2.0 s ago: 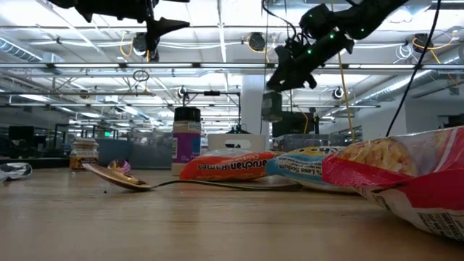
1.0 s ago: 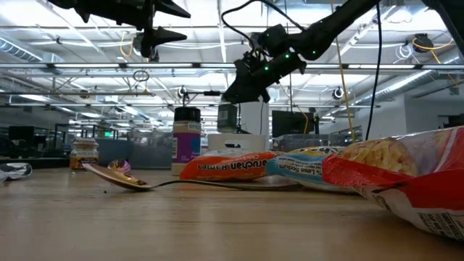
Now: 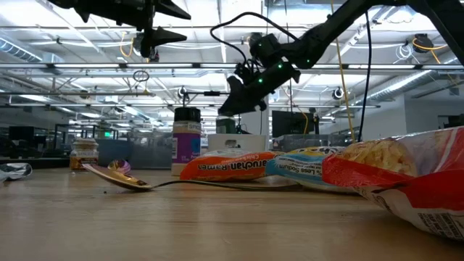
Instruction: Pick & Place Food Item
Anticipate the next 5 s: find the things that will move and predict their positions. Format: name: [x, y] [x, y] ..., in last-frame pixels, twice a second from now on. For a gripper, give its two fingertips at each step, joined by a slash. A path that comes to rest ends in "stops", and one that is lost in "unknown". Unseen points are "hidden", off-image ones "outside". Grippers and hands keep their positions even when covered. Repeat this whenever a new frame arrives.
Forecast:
green spice jar: [225, 129] [223, 136] stops
robot's left gripper: [187, 38]/[191, 17] [187, 38]/[191, 17] [187, 38]/[191, 17] [187, 40]/[190, 20] [186, 40]/[190, 20] [186, 40]/[190, 20] [186, 40]/[190, 20] [184, 43]/[187, 22] [163, 24]/[166, 3] [156, 9]/outside [158, 5]/outside
robot's right gripper: [222, 113]/[229, 116] [218, 119]/[225, 123] [218, 128]/[225, 132] [217, 127]/[224, 131] [215, 125]/[223, 131] [214, 123]/[221, 130] [213, 119]/[220, 126] [218, 101]/[224, 109] [223, 49]/[228, 60] [223, 33]/[227, 47] [222, 32]/[226, 46]

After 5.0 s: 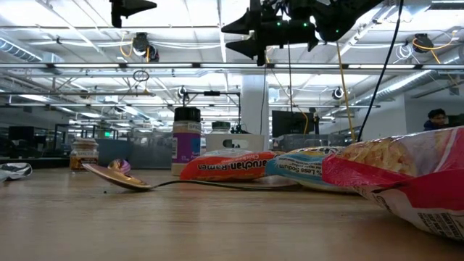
robot's left gripper: [158, 5]/outside [151, 17]/[156, 1] [126, 37]/[130, 21] [101, 55]/[96, 38] [24, 67]/[10, 44] [11, 130]/[16, 109] [23, 145]/[29, 129] [22, 155]/[23, 139] outside outside [4, 177]/[5, 168]
robot's right gripper: [222, 32]/[226, 46] [222, 31]/[226, 46] [219, 6]/[221, 23] [232, 23]/[236, 39] [234, 27]/[239, 44] [238, 19]/[241, 36] [241, 18]/[244, 34] stops

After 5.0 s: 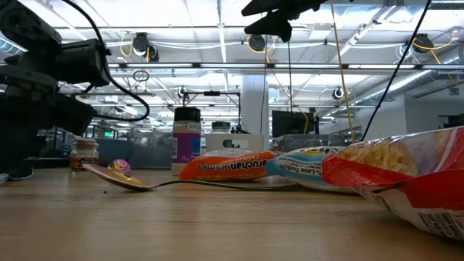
metal spoon with light blue handle: [5, 174] [17, 161] [35, 142] [93, 90] [160, 46] [205, 30] [239, 18] [238, 18] [237, 19] [235, 21] [234, 22]
robot's left gripper: [4, 177]/[5, 168] [14, 163]/[14, 162] [58, 126]/[58, 125] [106, 66]/[106, 65] [147, 5]/[147, 4] [186, 18]/[187, 17] [210, 7]/[210, 6] [206, 10]/[206, 10] [202, 16]/[203, 15] stops
robot's right gripper: [240, 17]/[244, 34] [240, 17]/[244, 34] [240, 17]/[244, 34] [240, 16]/[244, 34] [231, 8]/[236, 30] [220, 14]/[223, 38] [228, 6]/[226, 32] outside/[225, 22] [227, 6]/[226, 26] [227, 11]/[226, 21] [227, 21]/[227, 22]

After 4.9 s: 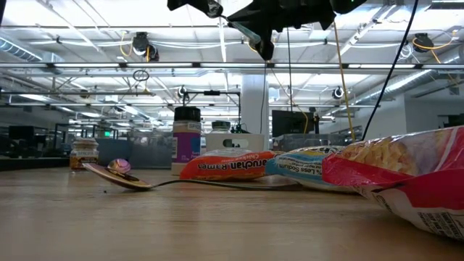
metal spoon with light blue handle: [234, 22] [234, 22] [233, 22] [236, 22] [257, 17] [277, 36] [292, 60] [300, 93] [302, 113] [298, 119] [296, 124]
robot's left gripper: [204, 14]/[204, 14] [209, 10]/[209, 9] [211, 12]/[214, 2] outside outside outside outside [176, 4]/outside [181, 11]/outside stops
robot's right gripper: [227, 19]/[227, 20] [227, 21]/[227, 22] [226, 19]/[226, 20] [228, 23]/[228, 24] [254, 17]/[254, 18] [285, 29]/[285, 29] [291, 70]/[291, 70] [303, 99]/[303, 99] [301, 114]/[302, 114] [297, 124]/[298, 124] [304, 133]/[305, 133]

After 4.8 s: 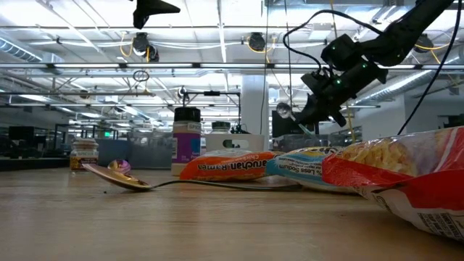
metal spoon with light blue handle: [297, 121] [296, 129] [296, 137] [296, 144] hidden hidden hidden hidden hidden hidden hidden
robot's left gripper: [180, 11]/outside [180, 12]/outside [180, 12]/outside [179, 14]/outside [179, 16]/outside [179, 16]/outside [179, 16]/outside [179, 16]/outside [179, 16]/outside [179, 15]/outside outside
robot's right gripper: [298, 126]/[298, 127] [307, 135]/[307, 135] [303, 141]/[303, 141] [303, 149]/[303, 149] [306, 152]/[307, 153] [310, 162]/[310, 162] [309, 162]/[311, 162] [305, 159]/[307, 160] [296, 147]/[304, 151] [279, 113]/[286, 120] [268, 28]/[271, 38]

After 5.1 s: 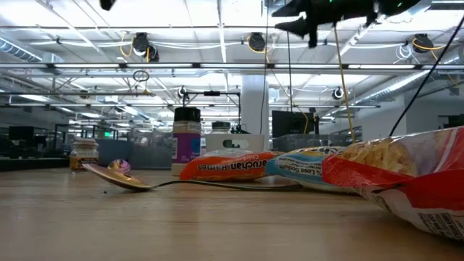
robot's left gripper: outside [116, 12]/outside [113, 48]/[115, 27] [111, 65]/[118, 44] [80, 102]/[91, 88] [67, 118]/[78, 111] [84, 111]/[92, 102] [122, 78]/[126, 59] stops
robot's right gripper: [272, 17]/[276, 27] [285, 4]/[290, 12] [270, 18]/[276, 27] [269, 25]/[272, 38] [270, 22]/[271, 38] [264, 34]/[267, 47] [263, 36]/[266, 49] [279, 53]/[280, 69] [323, 91]/[325, 103] [359, 114]/[359, 123] [365, 133]/[366, 143]

